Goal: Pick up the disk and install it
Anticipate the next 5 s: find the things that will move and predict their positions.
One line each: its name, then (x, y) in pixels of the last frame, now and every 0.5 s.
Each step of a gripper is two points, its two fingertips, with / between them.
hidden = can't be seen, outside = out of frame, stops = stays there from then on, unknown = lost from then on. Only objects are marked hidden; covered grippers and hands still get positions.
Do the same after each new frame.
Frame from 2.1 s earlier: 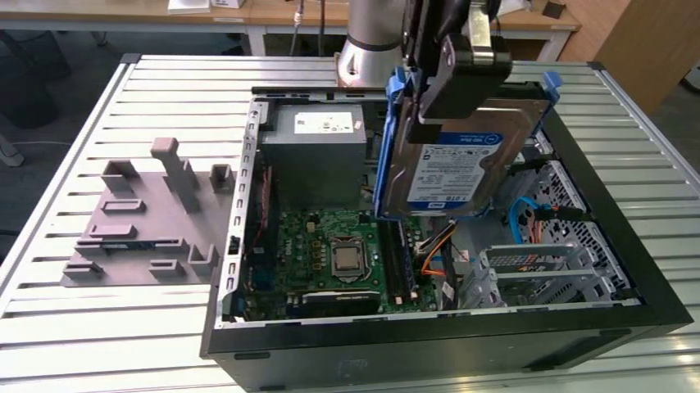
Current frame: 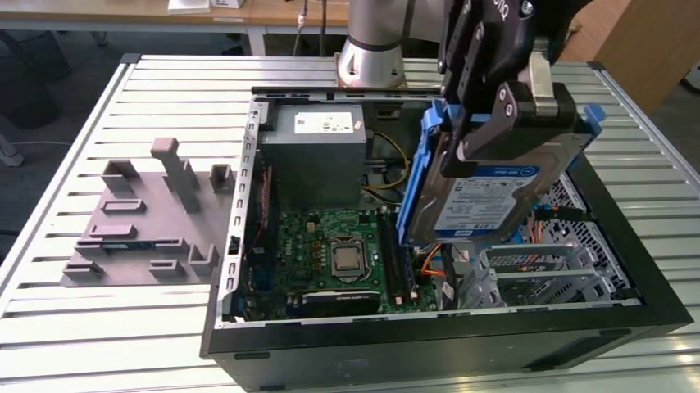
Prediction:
hard drive in blue caddy: (487, 178) (496, 184) (506, 188) (516, 191) (525, 194) (533, 196) (541, 198) (548, 200) (555, 201) (563, 202) (569, 203)
gripper: (449, 144)/(456, 170) (457, 150)/(465, 178) (467, 156)/(476, 183) (478, 158)/(488, 185) (489, 159)/(499, 187) (496, 162)/(506, 190) (503, 164)/(514, 191) (511, 165)/(522, 192) (518, 166)/(530, 193) (527, 167)/(540, 194) (534, 168)/(547, 195)

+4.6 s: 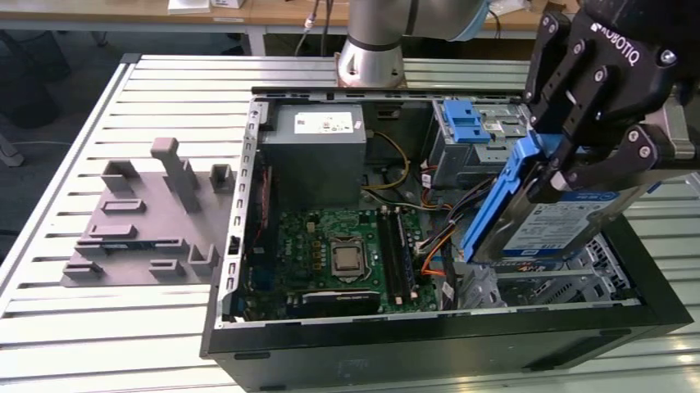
hard drive in blue caddy: (564, 202) (571, 203) (577, 203) (583, 204) (585, 205) (586, 205) (588, 206) (588, 208) (587, 211) stops
gripper: (529, 167)/(541, 194) (535, 169)/(548, 196) (542, 170)/(555, 196) (548, 170)/(562, 196) (552, 170)/(566, 196) (554, 172)/(568, 198) (557, 174)/(571, 200) (559, 176)/(572, 201) (557, 178)/(570, 204) stops

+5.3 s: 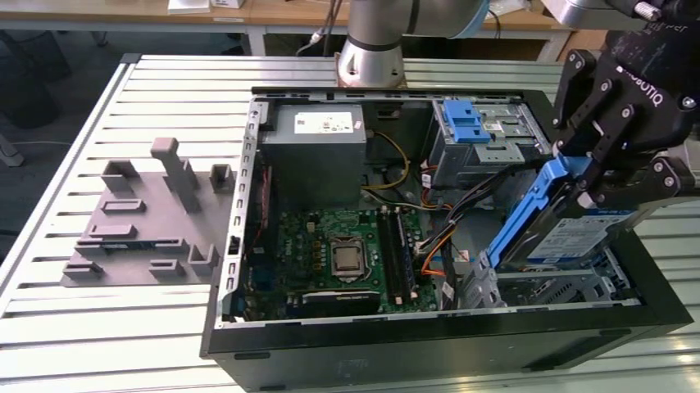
hard drive in blue caddy: (585, 217) (583, 220) (581, 222) (579, 224) (576, 227) (572, 230) (568, 233) (564, 237) (549, 255) (533, 272) (527, 279)
gripper: (553, 183)/(566, 209) (552, 185)/(565, 211) (552, 187)/(564, 213) (550, 190)/(563, 215) (548, 193)/(561, 218) (546, 196)/(558, 221) (543, 200)/(555, 225) (540, 204)/(551, 229) (537, 209)/(548, 233) (534, 212)/(545, 237) (532, 211)/(545, 242)

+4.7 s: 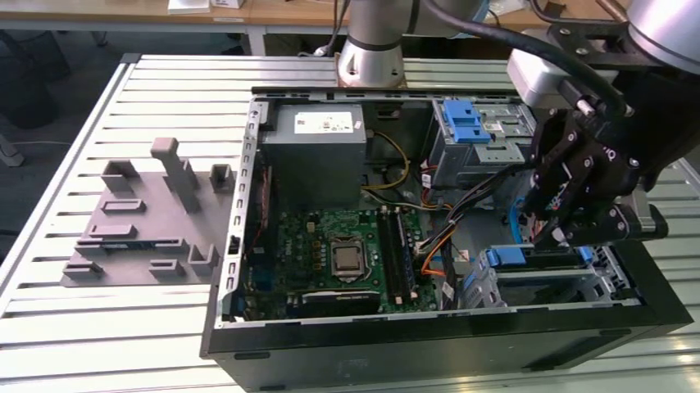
gripper: (533, 211)/(545, 239) (531, 212)/(544, 242) (533, 223)/(538, 236) (534, 231)/(534, 232) (532, 233)/(533, 234) (532, 234)/(532, 235) (531, 235)/(532, 235) (538, 234)/(538, 235) (549, 234)/(549, 234) (561, 233)/(562, 234) (577, 232)/(577, 233)

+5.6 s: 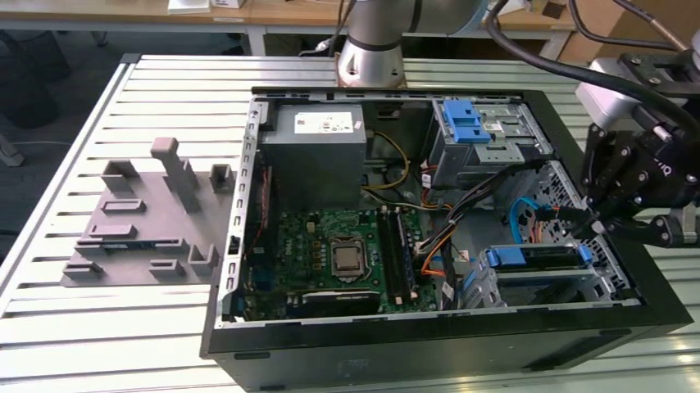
gripper: (583, 231)/(583, 232) (582, 226)/(582, 227) (579, 217)/(580, 218) (578, 211)/(578, 212) (575, 204)/(578, 210) (575, 204)/(579, 213) (570, 201)/(576, 213) (568, 200)/(573, 212) (567, 203)/(572, 214) stops

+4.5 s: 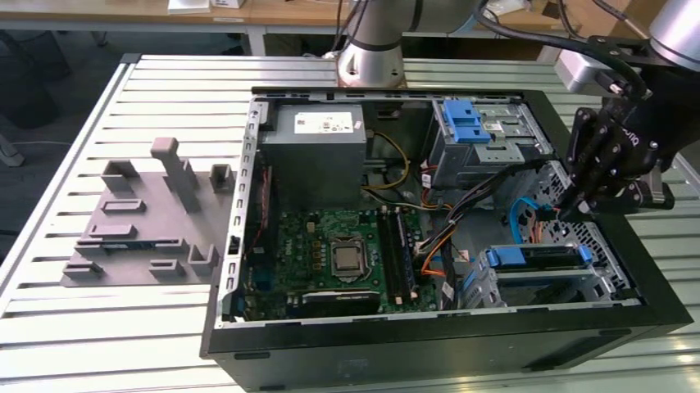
power cable with black connector: (556, 216) (553, 217) (552, 218) (551, 218) (550, 219) (549, 220) (548, 222) (548, 225) stops
gripper: (568, 207)/(573, 218) (568, 207)/(573, 218) (569, 210)/(572, 215) (569, 212)/(572, 216) (567, 215)/(570, 219) (568, 217)/(571, 222) (566, 219)/(568, 224) (565, 227)/(568, 232) (566, 231)/(569, 236) (563, 233)/(566, 238) (565, 237)/(567, 242)

